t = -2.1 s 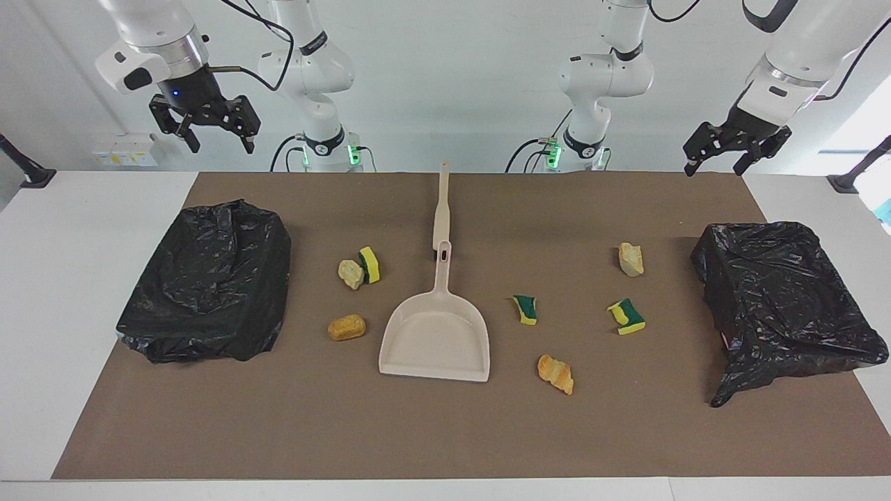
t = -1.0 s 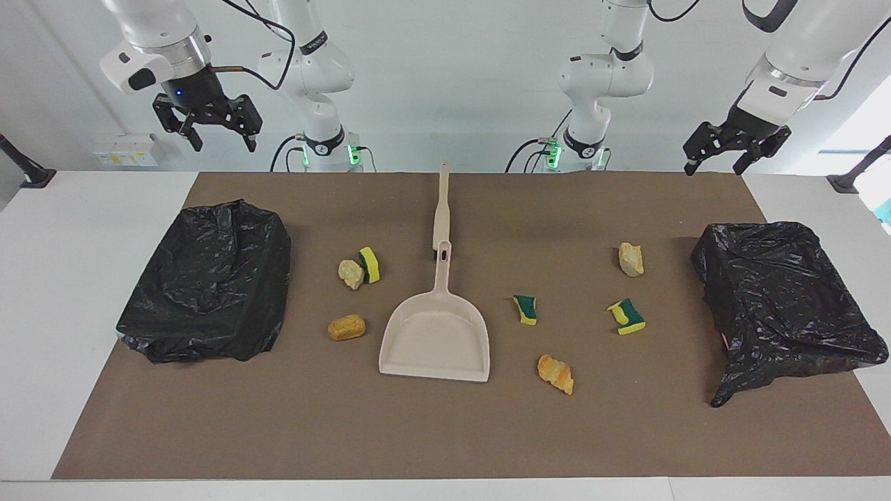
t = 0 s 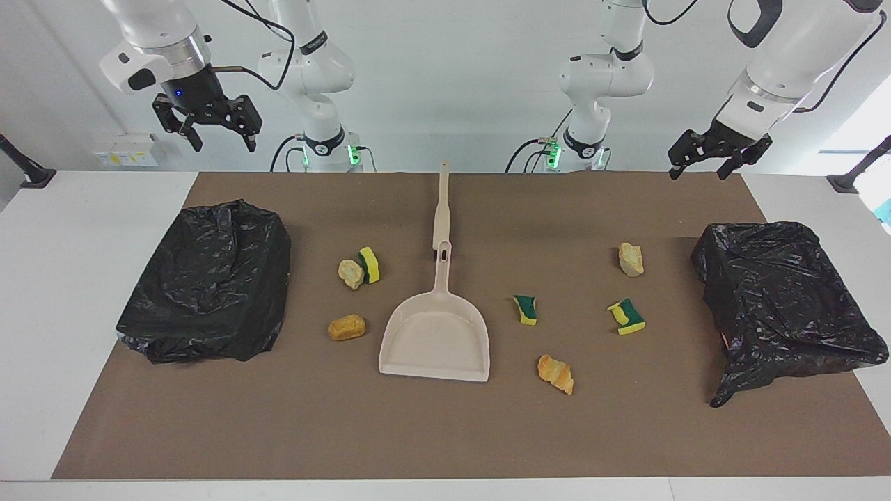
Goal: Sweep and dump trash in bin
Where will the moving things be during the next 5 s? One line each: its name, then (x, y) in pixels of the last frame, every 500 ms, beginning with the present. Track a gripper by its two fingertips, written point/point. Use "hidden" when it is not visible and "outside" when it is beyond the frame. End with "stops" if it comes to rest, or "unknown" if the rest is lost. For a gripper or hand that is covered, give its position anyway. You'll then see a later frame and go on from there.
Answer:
beige hand brush: (443, 214) (443, 214) (443, 214) (443, 214) (443, 214) (443, 214) (443, 214) (443, 214) (443, 214) (477, 232) (548, 249)
left gripper: (198, 150)/(253, 152) (198, 150)/(253, 152) (198, 150)/(253, 152) (198, 150)/(253, 152) (198, 150)/(253, 152) (198, 150)/(253, 152) (203, 151)/(257, 151) (229, 166)/(283, 165) (242, 176)/(295, 175) (263, 191)/(314, 191) (320, 223)/(368, 224)
right gripper: (672, 180)/(721, 180) (671, 180)/(720, 180) (585, 186)/(632, 187) (521, 187)/(566, 189) (467, 185)/(510, 188) (435, 191)/(474, 193) (423, 187)/(459, 189) (428, 192)/(456, 193) (435, 195)/(453, 196) (467, 209)/(481, 208) (527, 227)/(541, 224)

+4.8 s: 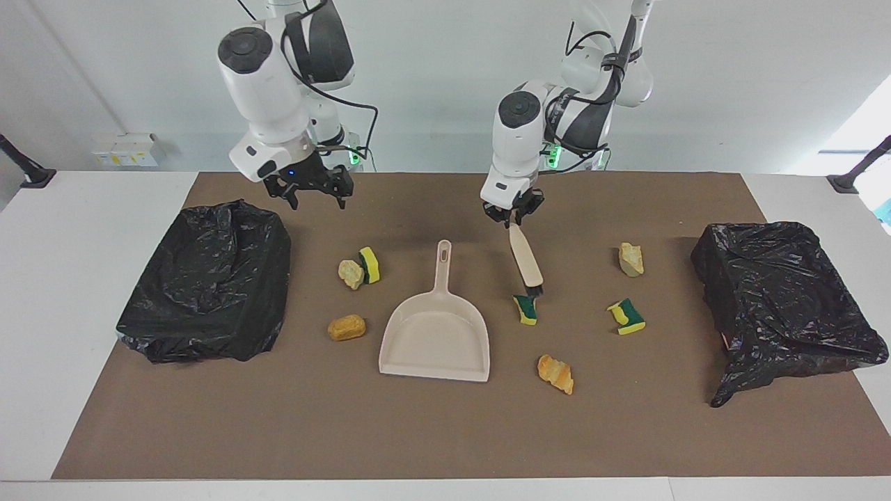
beige dustpan: (436, 327) (436, 327) (436, 327) (436, 327) (436, 327) (436, 327) (445, 329) (448, 314) (451, 294) (463, 280) (467, 277)
beige hand brush: (522, 250) (596, 246) (620, 243) (629, 239) (627, 243) (602, 264) (562, 261) (567, 277) (586, 300) (570, 323) (567, 313)
pale bread chunk: (631, 259) (631, 259) (631, 259) (631, 260) (624, 268) (585, 289) (539, 278) (528, 276) stops
green and yellow sponge piece: (626, 316) (626, 316) (626, 316) (626, 316) (626, 316) (611, 327) stops
left gripper: (294, 209)/(343, 209) (369, 251)/(414, 252) (389, 261)/(432, 263) (411, 262)/(454, 264) (423, 265)/(465, 266) (425, 271)/(454, 274) (429, 270)/(446, 272) (411, 265)/(423, 263) (386, 259)/(395, 253) (396, 255)/(405, 247) (404, 253)/(413, 244)
right gripper: (505, 224)/(519, 223) (568, 231)/(581, 225) (596, 233)/(609, 227) (606, 229)/(618, 223) (607, 231)/(619, 226) (589, 243)/(602, 241) (554, 237)/(568, 236) (560, 249)/(573, 249) (578, 268)/(592, 268) (567, 291)/(581, 292) (567, 282)/(581, 284)

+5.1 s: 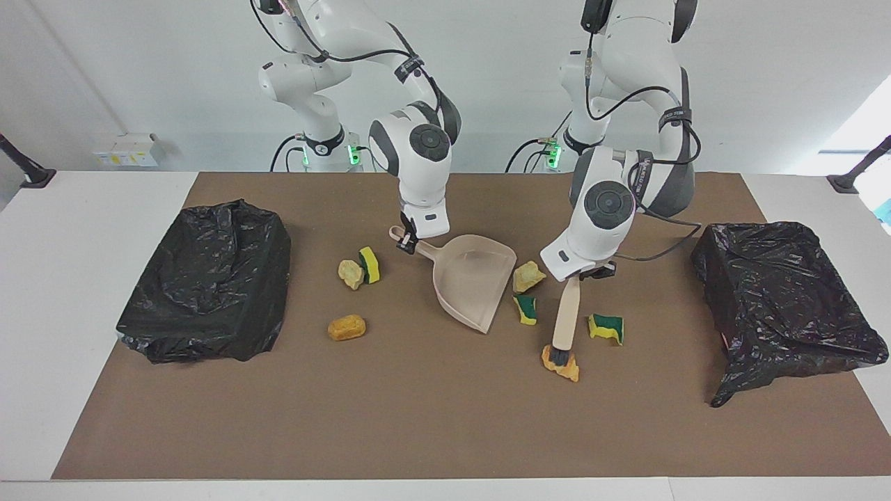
beige dustpan: (468, 277) (468, 277) (469, 277) (474, 278) (476, 277) (476, 277) (473, 277) (458, 280) (427, 277) (245, 236) (183, 220)
beige hand brush: (568, 309) (595, 274) (621, 287) (668, 312) (633, 305) (567, 281) (519, 264) (558, 277) (568, 281) (506, 241) (495, 230)
pale bread chunk: (528, 276) (528, 276) (528, 276) (532, 275) (528, 273) (496, 265) (467, 259) (450, 260) (423, 255) (249, 214) (183, 197)
green and yellow sponge piece: (606, 328) (618, 321) (618, 321) (618, 321) (607, 318) (543, 298) (487, 282) (469, 285) (440, 281) (261, 241) (200, 226)
green and yellow sponge piece: (525, 309) (525, 309) (525, 309) (525, 309) (522, 309) (502, 307) (482, 307) (459, 310) (426, 307) (239, 268) (180, 252)
orange croissant piece: (560, 363) (586, 317) (586, 310) (586, 310) (576, 308) (516, 297) (464, 288) (442, 290) (410, 287) (228, 249) (165, 229)
left gripper: (405, 252)/(414, 244) (405, 252)/(414, 244) (406, 252)/(414, 244) (411, 254)/(419, 246) (414, 253)/(422, 245) (414, 253)/(422, 245) (409, 253)/(418, 244) (387, 249)/(396, 240) (354, 240)/(363, 232) (167, 203)/(180, 192) (97, 181)/(111, 170)
right gripper: (568, 278)/(582, 280) (592, 248)/(606, 250) (616, 256)/(630, 256) (653, 283)/(667, 281) (620, 277)/(634, 276) (558, 256)/(572, 255) (513, 240)/(527, 240) (547, 250)/(561, 248) (554, 253)/(568, 252) (495, 217)/(509, 215) (484, 206)/(497, 205)

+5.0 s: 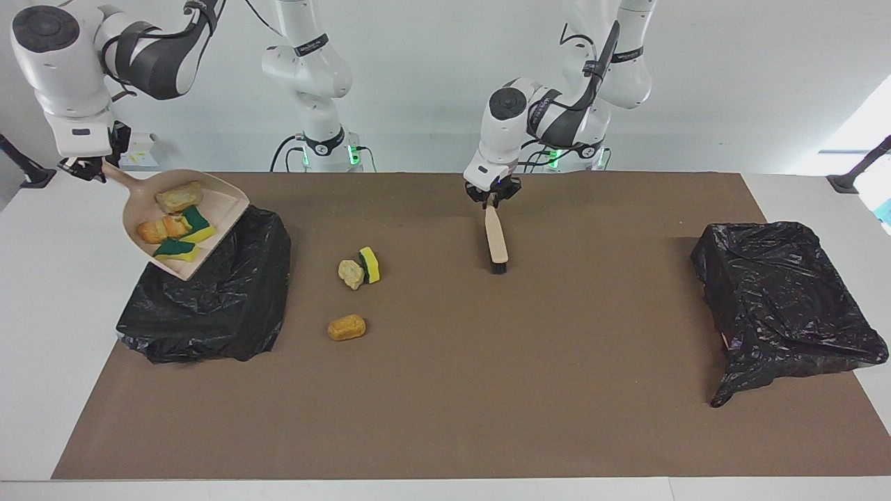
beige dustpan: (180, 218) (189, 216) (192, 214) (178, 204) (181, 181) (244, 189) (327, 228) (399, 285) (453, 344) (480, 357) (492, 352)
pale bread chunk: (180, 196) (194, 201) (249, 217) (248, 217) (249, 217) (248, 221) stops
green and yellow sponge piece: (196, 225) (217, 227) (251, 245) stops
green and yellow sponge piece: (177, 250) (205, 252) (244, 269) stops
orange croissant piece: (161, 228) (184, 232) (228, 241) (224, 241) (235, 234) (221, 249) stops
left gripper: (93, 180)/(107, 168) (98, 185)/(107, 173) (104, 184)/(113, 171) (96, 175)/(105, 161) (103, 143)/(111, 129) (167, 143)/(178, 132) (260, 175)/(272, 166) (360, 224)/(374, 219) (445, 277)/(461, 277) (474, 292)/(491, 292) (480, 291)/(502, 290)
right gripper: (483, 206)/(497, 205) (503, 225)/(541, 224) (583, 228)/(625, 228) (655, 213)/(698, 216) (679, 209)/(723, 210) (694, 201)/(742, 201) (698, 196)/(748, 196) stops

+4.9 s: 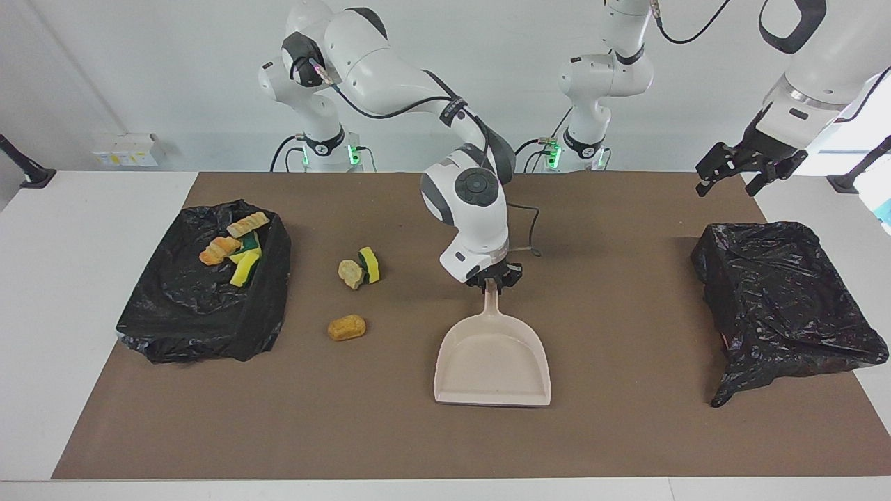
beige dustpan: (491, 352) (493, 354) (493, 354) (493, 354) (493, 354) (493, 354) (493, 354) (493, 354) (499, 356) (509, 358) (503, 345)
beige hand brush: hidden hidden (490, 227) (490, 227) (490, 227) (490, 225) (482, 221) (427, 219) (338, 253) (326, 299) (359, 294)
golden bread roll: (347, 327) (347, 327) (347, 327) (347, 327) (347, 327) (347, 327) (347, 327) (347, 327) (347, 327) (352, 326) (386, 313)
left gripper: (483, 291)/(500, 291) (469, 289)/(512, 286) (460, 225)/(504, 220) (471, 192)/(508, 188) (469, 199)/(505, 196) (480, 199)/(494, 197) (475, 193)/(488, 193) (416, 184)/(430, 182) (329, 214)/(343, 213) (314, 263)/(328, 262) (345, 259)/(359, 257)
right gripper: (700, 196)/(752, 196) (700, 196)/(752, 196) (691, 198)/(742, 199) (607, 228)/(658, 233) (542, 265)/(589, 271) (494, 287)/(538, 291) (476, 290)/(519, 294) (485, 292)/(514, 295) (493, 294)/(511, 295) (527, 295)/(543, 298) (547, 292)/(560, 300)

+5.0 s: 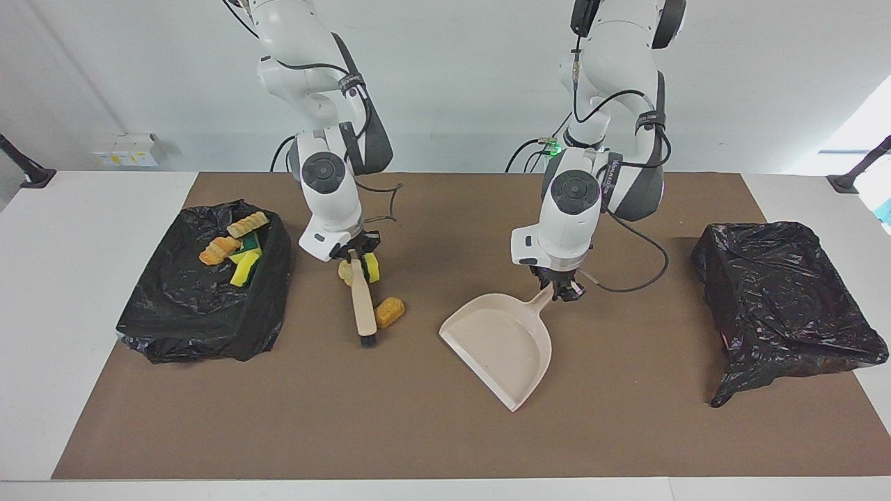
beige dustpan: (503, 344) (480, 300) (471, 282) (469, 277) (461, 270) (451, 259) (451, 258) (451, 257) (470, 271) (518, 285) (592, 285)
beige hand brush: (362, 294) (386, 285) (404, 277) (412, 260) (345, 237) (341, 236) (379, 229) (413, 219) (402, 208) (411, 179) (441, 195)
golden bread roll: (388, 312) (409, 302) (425, 297) (444, 292) (436, 282) (427, 274) (427, 272) (439, 274) (461, 287) (512, 302) (586, 305)
pale bread chunk: (351, 274) (354, 271) (354, 271) (354, 271) (355, 271) (351, 274) (398, 265) (427, 258) (448, 269) (495, 281) (565, 281)
green and yellow sponge piece: (368, 264) (386, 263) (384, 263) (384, 263) (384, 263) (385, 263) (412, 250) (432, 242) (451, 251) (496, 261) (564, 259)
left gripper: (348, 259)/(362, 256) (379, 250)/(393, 249) (399, 243)/(413, 240) (408, 226)/(422, 224) (342, 199)/(356, 198) (337, 203)/(351, 202) (371, 196)/(385, 194) (403, 187)/(416, 185) (394, 171)/(408, 170) (404, 145)/(418, 143) (437, 164)/(450, 163)
right gripper: (548, 292)/(561, 301) (540, 270)/(546, 280) (527, 254)/(533, 264) (525, 253)/(530, 262) (516, 247)/(520, 257) (505, 234)/(510, 245) (505, 233)/(510, 244) (505, 237)/(508, 247) (531, 251)/(535, 260) (587, 260)/(591, 273) (668, 259)/(674, 271)

